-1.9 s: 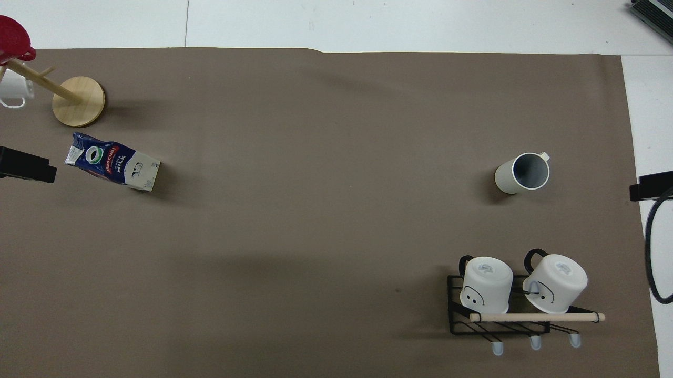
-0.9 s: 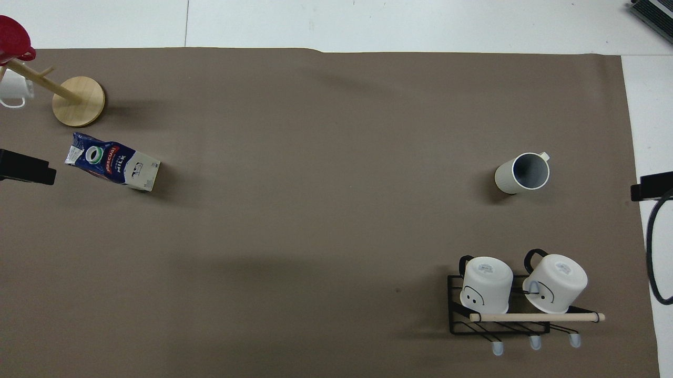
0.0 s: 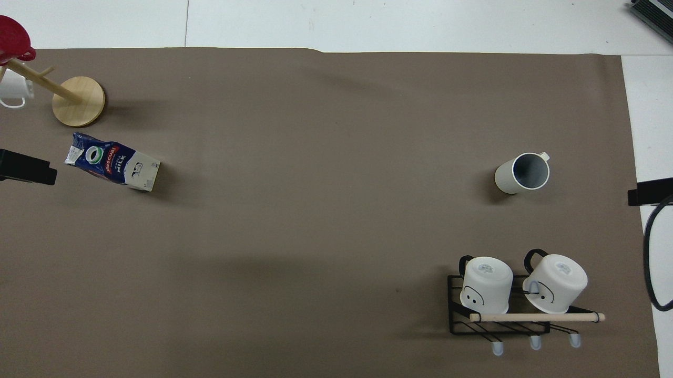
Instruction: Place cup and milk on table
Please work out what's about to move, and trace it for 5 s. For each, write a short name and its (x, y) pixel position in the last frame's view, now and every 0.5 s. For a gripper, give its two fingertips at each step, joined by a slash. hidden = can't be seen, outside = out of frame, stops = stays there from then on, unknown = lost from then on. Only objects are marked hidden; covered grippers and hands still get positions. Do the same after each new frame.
white mug with grey interior: (523, 173) (523, 173) (523, 173) (523, 173) (523, 173) (523, 173) (523, 173) (525, 166) (501, 160) (468, 160) hidden
robot's left gripper: (47, 176)/outside (47, 176)/outside (47, 176)/outside (47, 176)/outside (47, 175)/outside (47, 172)/outside (46, 170)/outside (48, 167)/outside (54, 162)/outside (74, 157)/(15, 151) (82, 153)/(26, 146)
robot's right gripper: outside/(634, 198) (657, 181)/(598, 180) (580, 169)/(533, 170) (543, 165)/(502, 168) (527, 168)/(488, 173) (526, 171)/(488, 176) (513, 173)/(497, 175) (508, 168)/(506, 168) (499, 154)/(497, 155) (425, 156)/(423, 156) (375, 173)/(373, 173)

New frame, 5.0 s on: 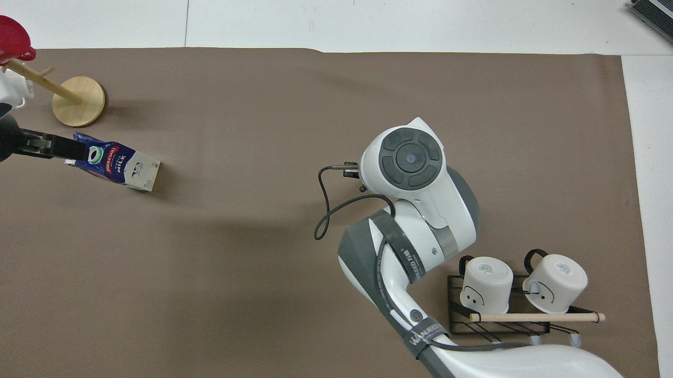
blue and white milk carton: (114, 163) (114, 163) (114, 163) (114, 163) (114, 163) (114, 163) (114, 163) (145, 160) (183, 159) (234, 169) (303, 178)
robot's left gripper: (82, 153)/(26, 146) (89, 153)/(36, 146) (95, 151)/(45, 144) (102, 150)/(53, 144) (113, 150)/(66, 144) (115, 154)/(70, 147) (106, 154)/(83, 150) (117, 148)/(93, 144) (217, 157)/(193, 157) (275, 168)/(251, 171) (310, 168)/(287, 172)
robot's right gripper: (376, 172)/(375, 172) (353, 180)/(351, 180) (353, 183)/(351, 182) (358, 186)/(345, 184) (390, 179)/(348, 173) (440, 177)/(392, 171) (546, 185)/(491, 183) (623, 187)/(568, 186) (657, 188)/(601, 185) outside/(638, 183) outside/(631, 191)

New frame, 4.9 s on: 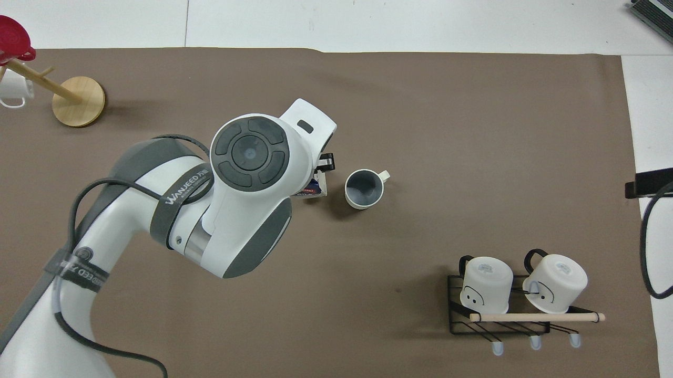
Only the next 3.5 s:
robot's left gripper: (307, 167)/(284, 171) (312, 171)/(290, 175) (322, 172)/(277, 178) (296, 162)/(246, 169) (203, 157)/(147, 157) (92, 168)/(32, 162) (70, 185)/(6, 176) (70, 192)/(7, 184)

